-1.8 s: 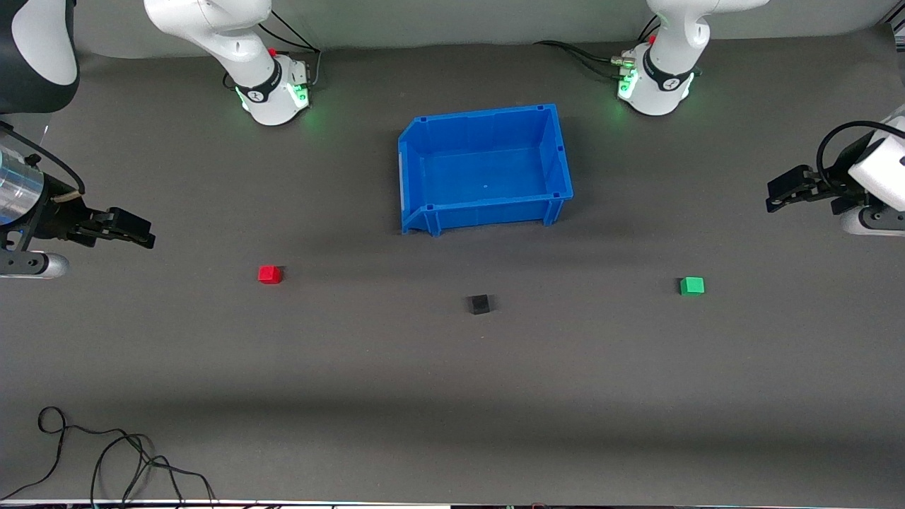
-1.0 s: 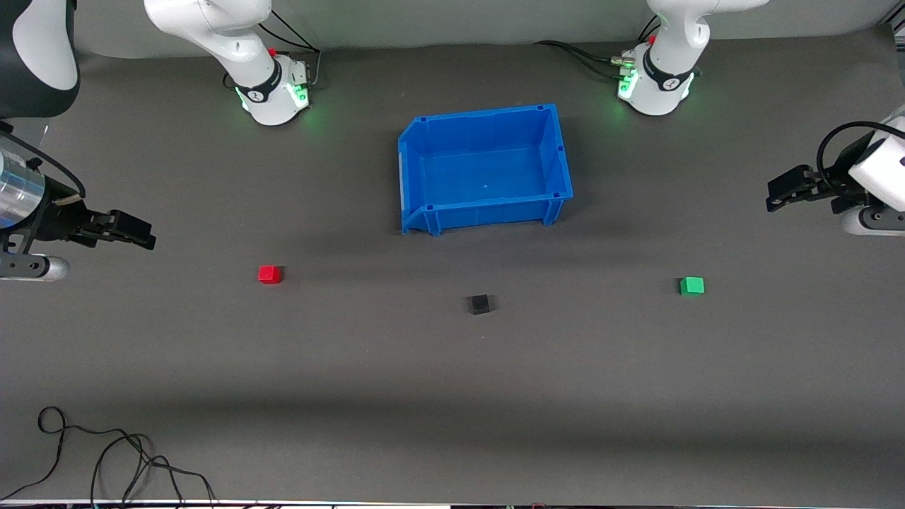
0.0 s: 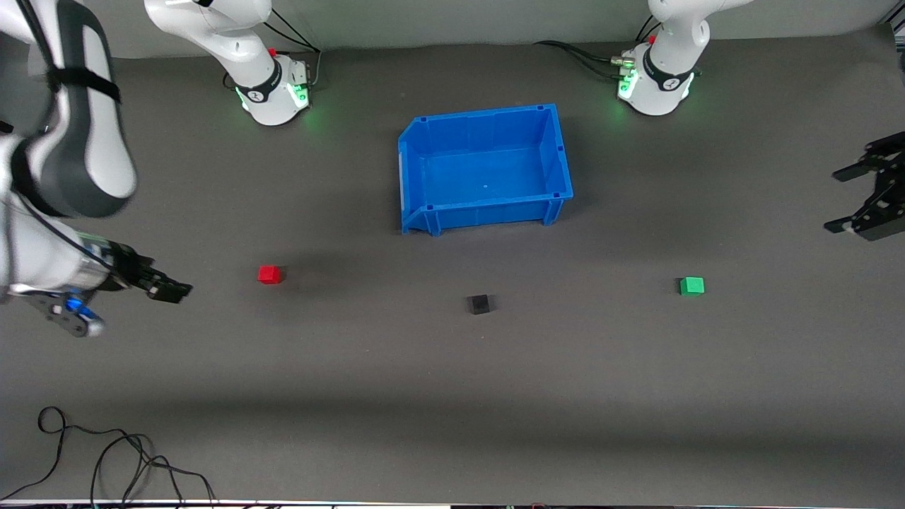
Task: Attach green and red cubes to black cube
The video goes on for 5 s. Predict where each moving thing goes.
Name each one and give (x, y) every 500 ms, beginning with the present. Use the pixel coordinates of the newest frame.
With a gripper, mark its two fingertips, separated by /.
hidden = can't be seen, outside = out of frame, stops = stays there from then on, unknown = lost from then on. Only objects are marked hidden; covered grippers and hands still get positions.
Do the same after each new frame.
red cube: (270, 274) (270, 274) (270, 274) (270, 274) (270, 274) (268, 279) (285, 298) (341, 318) (407, 319) (448, 314) (460, 308)
green cube: (692, 286) (692, 286) (692, 286) (692, 286) (692, 286) (692, 283) (677, 299) (632, 315) (564, 310) (519, 305) (502, 304)
robot's left gripper: (828, 227)/(835, 180) (790, 257)/(782, 211) (753, 283)/(741, 243) (718, 296)/(711, 259) (701, 298)/(696, 263) (695, 291)/(692, 273) (689, 309)/(686, 294) (634, 324)/(632, 309) (560, 321)/(558, 306) (523, 314)/(520, 300) (500, 312)/(498, 298)
robot's right gripper: (153, 265)/(188, 290) (200, 273)/(238, 287) (222, 279)/(260, 282) (239, 276)/(273, 280) (255, 280)/(280, 284) (260, 285)/(274, 288) (262, 301)/(274, 310) (339, 316)/(346, 330) (405, 316)/(408, 331) (446, 312)/(447, 328) (455, 302)/(457, 318)

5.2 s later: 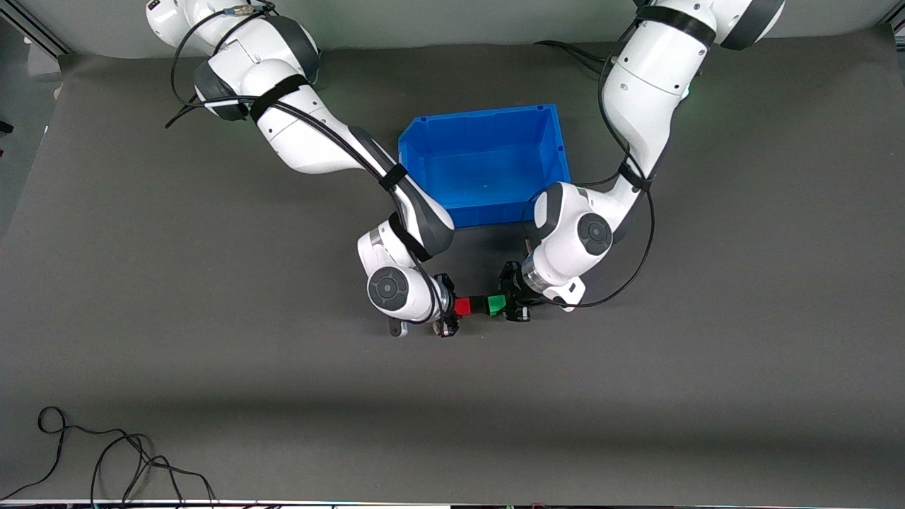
robot's left gripper: (499, 312)/(496, 298) (502, 322)/(496, 289) (539, 336)/(534, 298) (665, 328)/(673, 288) (730, 284)/(759, 256) (745, 251)/(794, 247) (746, 240)/(799, 240) (748, 240)/(801, 240) (754, 227)/(809, 227) (755, 221)/(811, 222) (765, 214)/(822, 215)
robot's right gripper: (456, 301)/(458, 316) (456, 301)/(458, 316) (449, 298)/(453, 332) (352, 320)/(372, 357) (332, 322)/(356, 356) (332, 322)/(356, 356) (314, 323)/(342, 354) (313, 324)/(341, 354) (313, 324)/(341, 354) (309, 327)/(339, 354) (286, 327)/(320, 348)

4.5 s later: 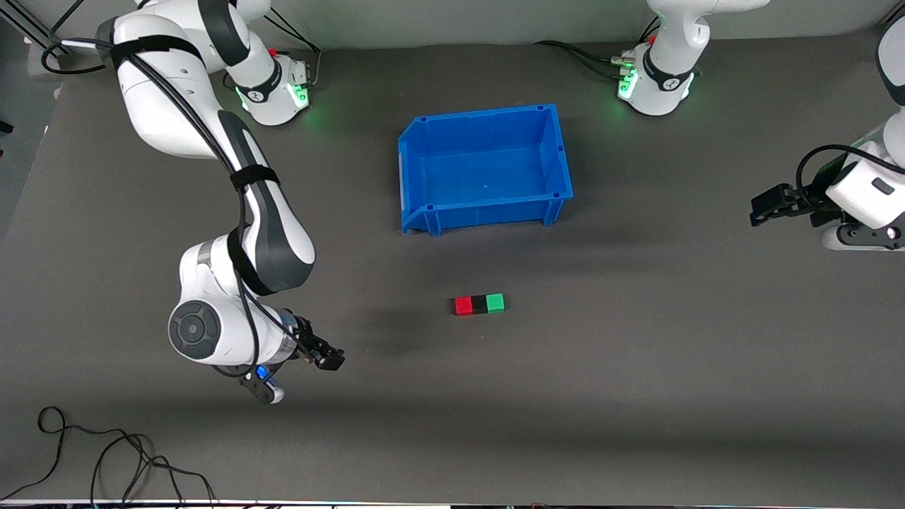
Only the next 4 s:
robot's left gripper: (755, 221)/(811, 222) (765, 214)/(823, 215) (768, 210)/(826, 210) (771, 209)/(830, 210) stops
robot's right gripper: (309, 327)/(339, 354) (285, 327)/(320, 348) (256, 324)/(292, 343) (135, 320)/(181, 324) (98, 286)/(150, 286) (105, 266)/(159, 264) (99, 254)/(153, 249) (102, 233)/(156, 227) (101, 221)/(156, 215)

